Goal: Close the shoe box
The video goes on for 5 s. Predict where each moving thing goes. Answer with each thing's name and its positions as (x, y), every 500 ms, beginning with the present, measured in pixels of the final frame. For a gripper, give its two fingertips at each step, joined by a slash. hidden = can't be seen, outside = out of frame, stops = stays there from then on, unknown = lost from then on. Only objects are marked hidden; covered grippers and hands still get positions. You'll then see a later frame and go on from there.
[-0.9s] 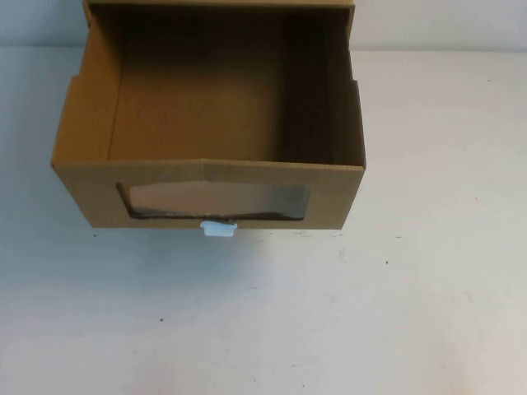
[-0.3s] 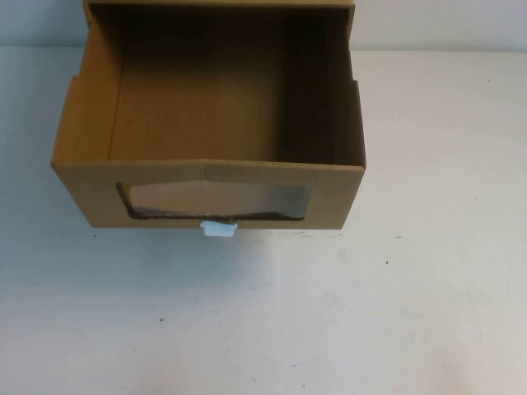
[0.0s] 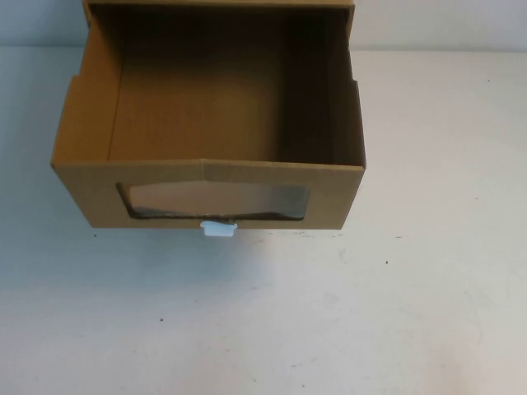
brown cardboard shoe box drawer: (211, 118) (211, 118) (211, 118) (211, 118) (211, 118) (211, 118) (211, 118) (211, 118) (217, 112) (217, 85) (221, 75)
right gripper: outside outside outside outside outside (506, 303)/(501, 323) (390, 231)/(389, 251) (235, 201)/(237, 221) (203, 155)/(204, 174) (222, 79)/(222, 97) (210, 48)/(210, 63)

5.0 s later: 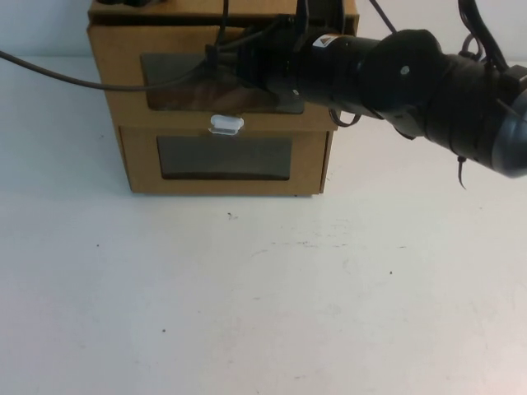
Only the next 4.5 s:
brown cardboard shoe box drawer: (221, 75) (222, 63) (220, 60) (218, 53) stops
right gripper: (210, 48)/(210, 63) (203, 32)/(203, 46) (200, 30)/(202, 46) (323, 101)/(327, 123) outside outside outside outside outside outside

